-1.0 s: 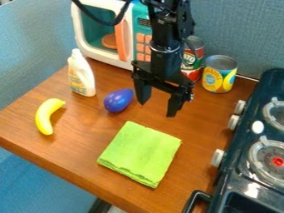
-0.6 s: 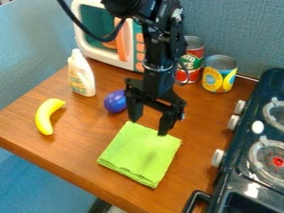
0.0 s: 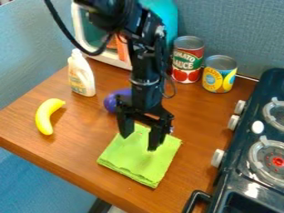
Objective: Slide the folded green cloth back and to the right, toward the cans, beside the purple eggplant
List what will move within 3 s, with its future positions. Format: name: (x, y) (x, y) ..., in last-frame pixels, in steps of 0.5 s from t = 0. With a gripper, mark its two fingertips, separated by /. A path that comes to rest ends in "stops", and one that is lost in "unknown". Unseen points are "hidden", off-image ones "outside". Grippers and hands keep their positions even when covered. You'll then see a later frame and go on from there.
folded green cloth: (140, 153) (144, 149) (165, 126) (174, 117) (177, 117) stops
black robot gripper: (125, 137)/(152, 150) (127, 146)/(152, 159) (150, 123)/(173, 135) (160, 113)/(183, 124) (162, 111)/(187, 122) (153, 95)/(178, 108) (95, 81)/(118, 94)

